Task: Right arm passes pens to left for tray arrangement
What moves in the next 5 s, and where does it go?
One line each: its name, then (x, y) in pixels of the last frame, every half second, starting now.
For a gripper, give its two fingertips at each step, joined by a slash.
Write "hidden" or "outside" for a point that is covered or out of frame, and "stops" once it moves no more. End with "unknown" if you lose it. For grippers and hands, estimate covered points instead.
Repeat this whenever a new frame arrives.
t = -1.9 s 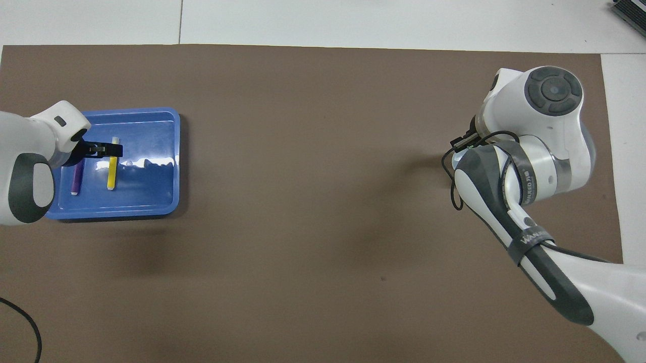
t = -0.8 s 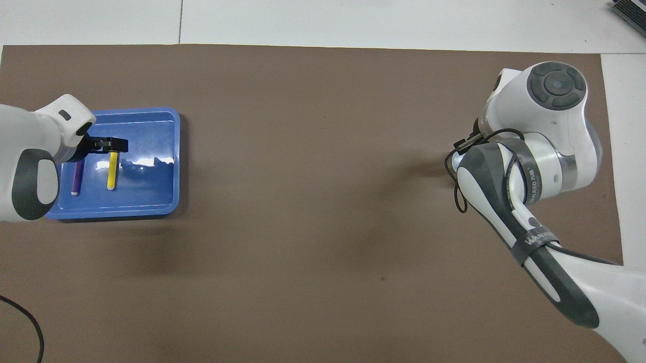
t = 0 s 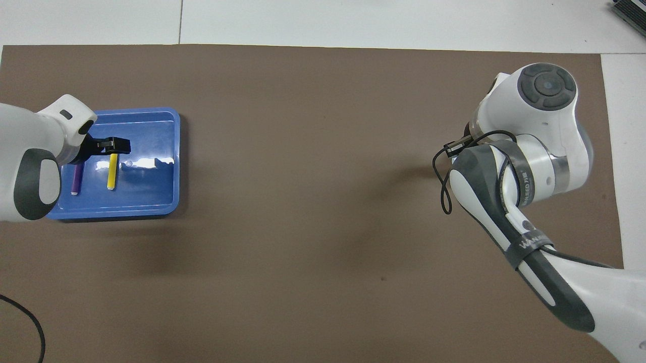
robot's left gripper: (124, 148)/(86, 152) (124, 148)/(87, 153) (125, 148)/(88, 153) (130, 149)/(93, 155) (137, 150)/(102, 159) (156, 149)/(123, 162) (178, 148)/(149, 168) (196, 147)/(168, 169) stops
robot's right gripper: (469, 147)/(458, 152) (472, 149)/(459, 153) (473, 151)/(460, 155) (477, 152)/(465, 157) (478, 151)/(465, 156) (478, 148)/(465, 153) (477, 147)/(464, 152) (476, 148)/(464, 152) (476, 147)/(468, 150) (480, 146)/(472, 149) (499, 138)/(491, 141)

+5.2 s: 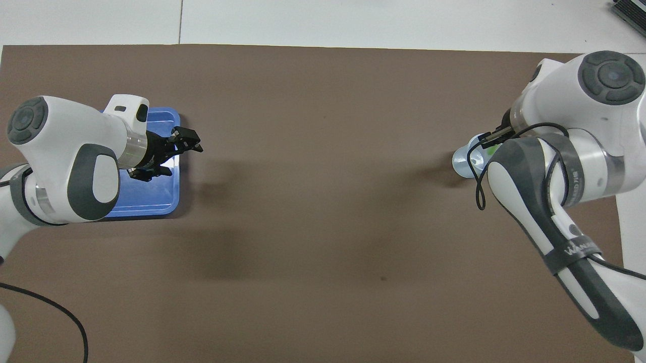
green pen: (490, 152) (494, 149) (458, 148) (378, 138) (324, 138) (271, 138) (269, 137) (268, 136) (267, 137) (263, 138) (258, 142)
robot's left gripper: (198, 147)/(170, 169) (198, 147)/(170, 169) (212, 138)/(190, 167) (241, 126)/(231, 165) (258, 121)/(256, 164) (282, 120)/(286, 163) (264, 111)/(269, 153) (269, 122)/(271, 151) (269, 131)/(269, 140) (269, 131)/(269, 140) (259, 136)/(258, 145)
robot's right gripper: (506, 136)/(498, 139) (510, 136)/(502, 139) (480, 136)/(472, 136) (396, 130)/(389, 127) (325, 132)/(318, 127) (285, 135)/(279, 129) (287, 134)/(281, 128) (287, 134)/(281, 128) (285, 137)/(279, 130) (287, 138)/(278, 129) (335, 138)/(303, 107)

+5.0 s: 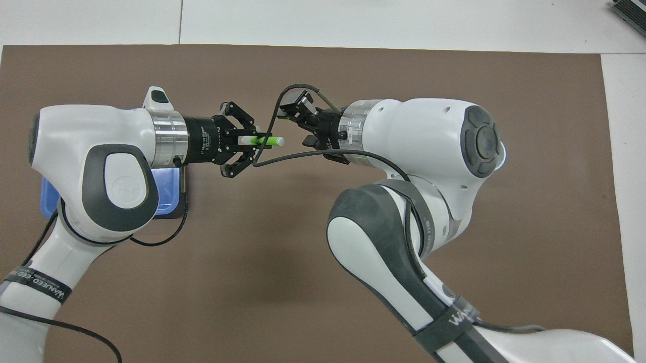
green pen: (260, 141) (226, 157) (186, 164) (142, 157) (130, 152) (135, 150) (142, 160) (148, 165) stops
robot's left gripper: (261, 135)/(261, 145) (225, 149)/(221, 157) (189, 153)/(183, 158) (141, 151)/(133, 152) (133, 146)/(125, 146) (142, 149)/(135, 148) (149, 158)/(142, 158) (154, 162)/(147, 162) stops
robot's right gripper: (328, 140)/(297, 108) (441, 133)/(402, 116) (539, 150)/(492, 146) (571, 156)/(522, 152) stops

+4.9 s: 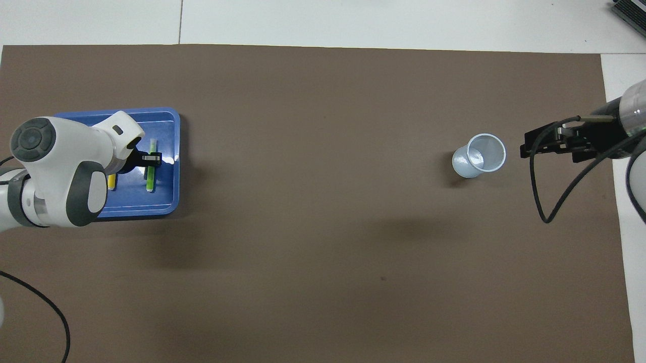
robot's left gripper: (156, 161)/(146, 161) (157, 161)/(145, 161) (160, 154)/(125, 154) (145, 133)/(107, 134) (118, 126)/(74, 126) (102, 124)/(54, 124) (101, 130)/(51, 130) (89, 145)/(34, 145) (71, 161)/(12, 162) (67, 164)/(7, 163) (80, 165)/(24, 161)

